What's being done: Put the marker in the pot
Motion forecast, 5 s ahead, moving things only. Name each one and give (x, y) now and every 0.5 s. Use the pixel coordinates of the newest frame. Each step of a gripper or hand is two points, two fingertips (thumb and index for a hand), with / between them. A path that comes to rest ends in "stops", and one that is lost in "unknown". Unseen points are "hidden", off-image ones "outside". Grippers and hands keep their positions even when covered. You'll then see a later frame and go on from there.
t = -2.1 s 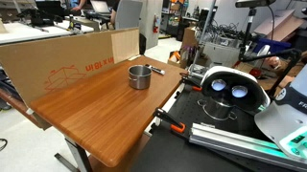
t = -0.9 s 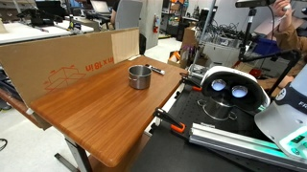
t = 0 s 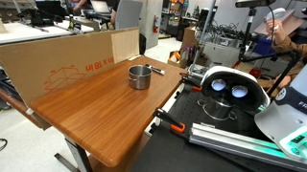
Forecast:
black and white marker: (155, 69) (155, 69) (155, 69) (155, 69) (155, 69) (155, 69) (156, 69) (157, 68) (160, 67) (159, 66) (158, 61)
operator's hand: (273, 23)/(267, 25) (267, 38)/(260, 41) (263, 50)/(256, 53) (262, 61)/(257, 65) (265, 70)/(259, 73) (266, 74)/(259, 77) (266, 76)/(259, 79) (266, 77)/(259, 80) (267, 74)/(261, 77) (271, 66)/(264, 68) (277, 54)/(270, 56)
gripper: outside (183, 15)/(170, 13) (169, 27)/(155, 27) (163, 39)/(149, 41) (161, 51)/(149, 55) (161, 57)/(150, 64) (157, 60)/(148, 68) (156, 63)/(150, 69) (154, 64)/(152, 67) (153, 63)/(151, 66) (152, 58)/(150, 60)

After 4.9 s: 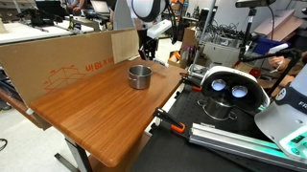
black and white marker: (159, 62) (154, 58) (149, 55) (143, 52) (140, 53) (140, 57) (139, 61) (139, 62) (135, 66) (136, 71) (137, 72)
operator's hand: (277, 57)/(270, 60) (279, 43)/(272, 46) (277, 43)/(271, 46) (275, 43)/(269, 46) (275, 45)/(268, 48) (275, 47)/(268, 50) (275, 50)/(269, 53) (275, 56)/(267, 58) (274, 58)/(266, 61) (273, 57)/(266, 60) (275, 47)/(268, 50)
gripper: (153, 59)/(151, 61) (148, 55)/(146, 57) (144, 48)/(142, 50) (134, 45)/(131, 46) (132, 45)/(129, 47) (136, 51)/(133, 53) (129, 54)/(126, 56) (130, 54)/(127, 57) (125, 59)/(122, 62) (126, 60)/(118, 67) (131, 58)/(119, 69)

